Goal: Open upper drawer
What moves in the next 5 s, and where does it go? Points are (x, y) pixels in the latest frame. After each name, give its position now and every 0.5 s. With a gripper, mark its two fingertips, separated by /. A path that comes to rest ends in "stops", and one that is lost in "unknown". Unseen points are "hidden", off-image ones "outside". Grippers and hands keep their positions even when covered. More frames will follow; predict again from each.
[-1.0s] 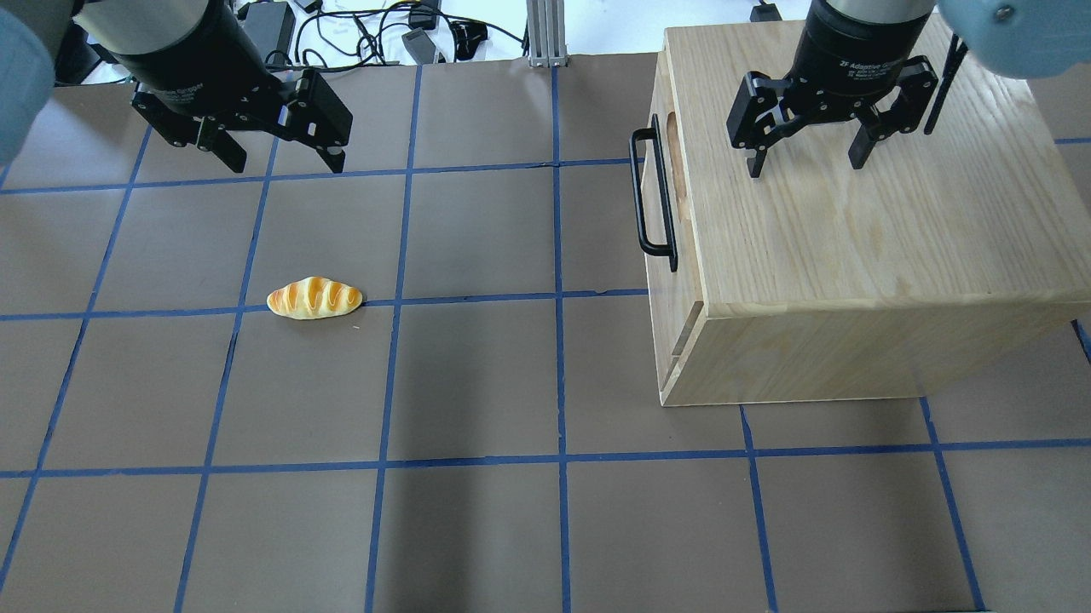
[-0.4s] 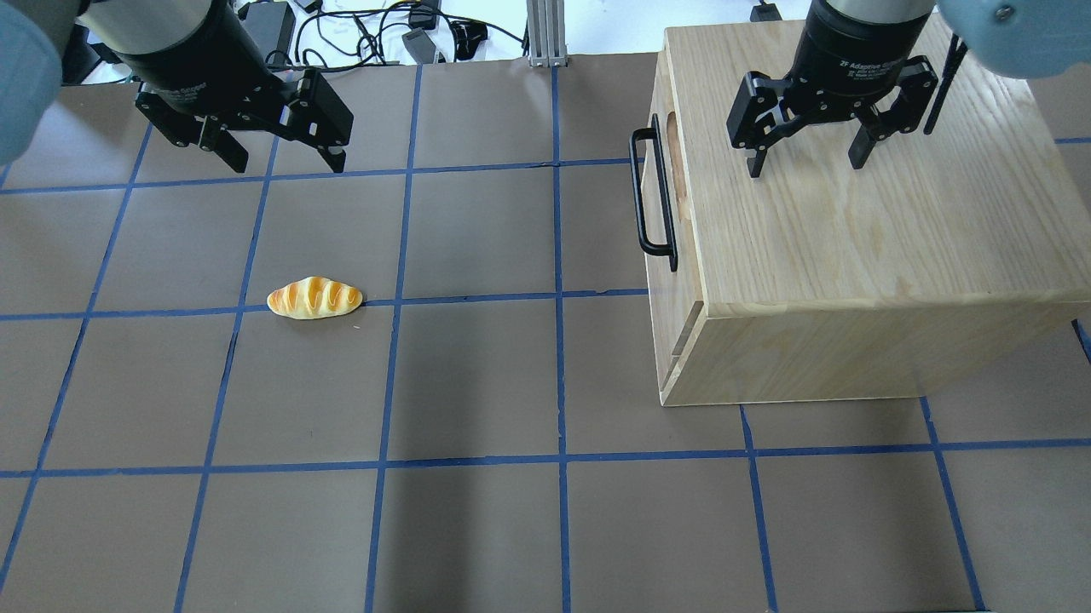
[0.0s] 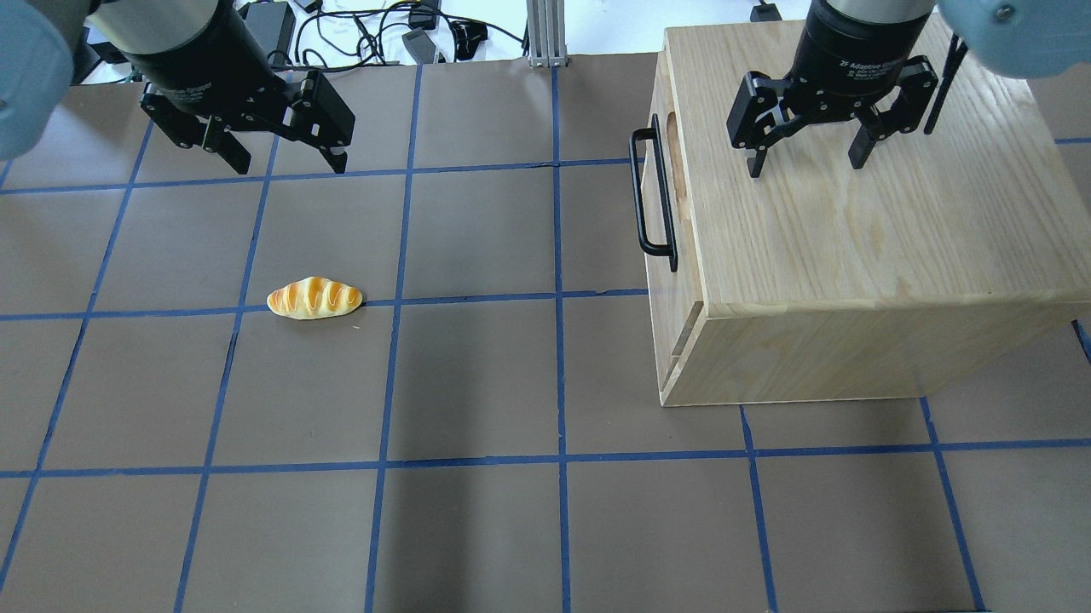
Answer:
wooden drawer with black handle: (822, 199) (822, 199) (822, 199) (822, 199) (822, 199) (822, 199) (822, 199) (817, 199) (799, 201) (774, 202) (749, 202)
robot's left gripper: (250, 166)/(339, 165) (242, 177)/(333, 176) (325, 169)/(405, 154) (462, 170)/(534, 142) (550, 196)/(618, 166) (574, 205)/(642, 174) (576, 218)/(643, 189) (572, 221)/(640, 193) (551, 232)/(620, 210) (540, 232)/(609, 213) (510, 234)/(580, 217)

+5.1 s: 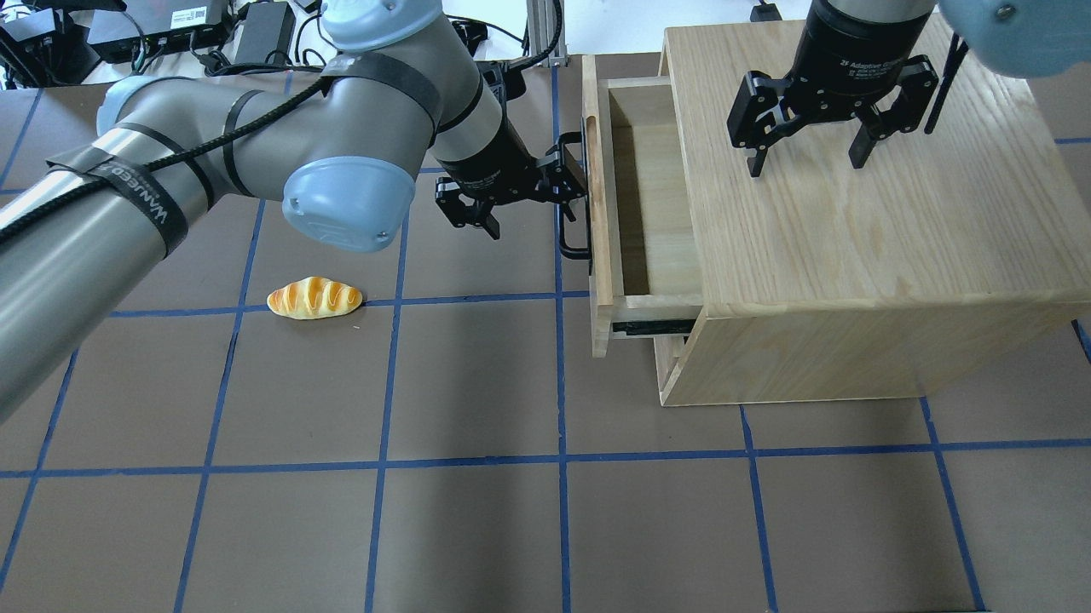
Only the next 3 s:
wooden drawer with black handle: (743, 203) (714, 203) (682, 204) (662, 206) (653, 206) stops
robot's left gripper: (501, 232)/(571, 216) (466, 230)/(535, 214) (433, 227)/(502, 211) (411, 228)/(479, 213) (376, 201)/(449, 188) (236, 163)/(324, 162) (201, 160)/(293, 164)

